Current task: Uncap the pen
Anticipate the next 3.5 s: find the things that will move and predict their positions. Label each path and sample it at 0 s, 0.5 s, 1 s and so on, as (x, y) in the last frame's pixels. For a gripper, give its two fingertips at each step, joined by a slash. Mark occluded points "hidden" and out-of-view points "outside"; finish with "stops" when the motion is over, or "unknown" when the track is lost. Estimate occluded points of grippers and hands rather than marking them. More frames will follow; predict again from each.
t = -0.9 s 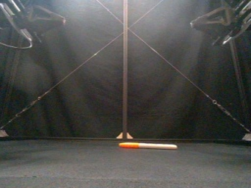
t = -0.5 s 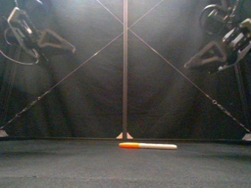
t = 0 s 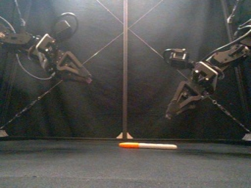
white marker pen with orange tip: (151, 146) (151, 146) (148, 142) (135, 123) (131, 113) (139, 111) (147, 109) (153, 108)
orange pen cap: (129, 145) (129, 145) (126, 141) (114, 123) (107, 112) (102, 110) (98, 109) (94, 108)
robot's left gripper: (83, 78)/(81, 71) (90, 89)/(89, 81) (94, 86)/(91, 78) (101, 94)/(98, 89) (102, 105)/(99, 102) (102, 105)/(101, 104) (100, 99)/(99, 97) (89, 100)/(86, 98)
robot's right gripper: (168, 103)/(166, 109) (161, 128)/(160, 132) (159, 135)/(158, 136) (143, 110)/(143, 112) (140, 102)/(139, 105) (139, 100)/(138, 102) (146, 94)/(146, 97) (165, 98)/(163, 101)

